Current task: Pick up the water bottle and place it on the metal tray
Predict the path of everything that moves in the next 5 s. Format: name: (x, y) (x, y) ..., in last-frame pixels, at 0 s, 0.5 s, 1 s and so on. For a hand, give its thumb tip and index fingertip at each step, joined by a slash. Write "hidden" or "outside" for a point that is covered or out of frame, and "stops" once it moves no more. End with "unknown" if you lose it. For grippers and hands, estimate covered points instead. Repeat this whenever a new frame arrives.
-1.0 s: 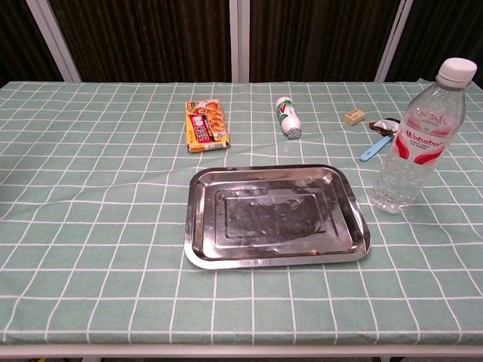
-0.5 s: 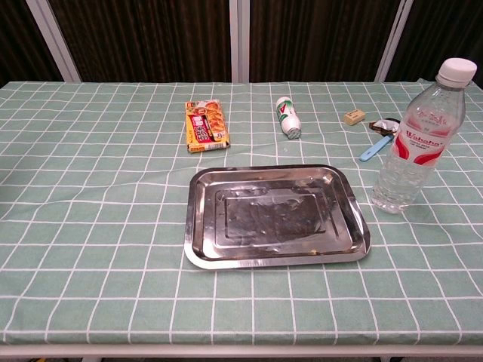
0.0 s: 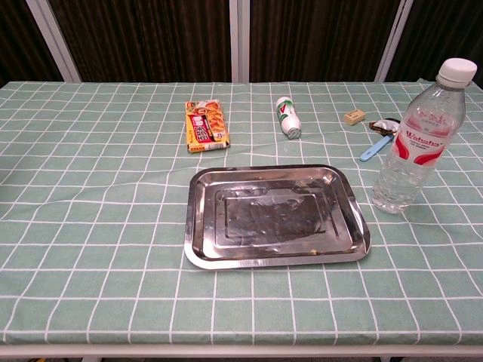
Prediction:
clear water bottle with red label: (421, 140) (414, 138) (414, 136) (414, 4) (442, 33) (426, 61) (347, 60) (347, 61) (355, 82) (353, 110) (308, 144)
right robot hand: outside (395, 164)/(388, 98) (387, 140)/(385, 131) outside (414, 23)/(419, 13) (397, 52)/(399, 44) (316, 50)/(321, 41) (316, 53)/(321, 43) (323, 74)/(327, 64) (321, 110)/(323, 98) (280, 155)/(274, 129)

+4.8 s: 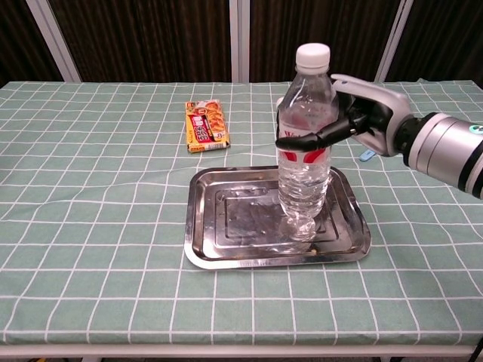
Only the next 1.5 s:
clear water bottle with red label: (306, 138) (311, 153) (315, 155) (315, 155)
right robot hand: (276, 143)/(278, 128) (286, 172)/(269, 129) (317, 178)/(290, 97) (479, 158)/(442, 67)

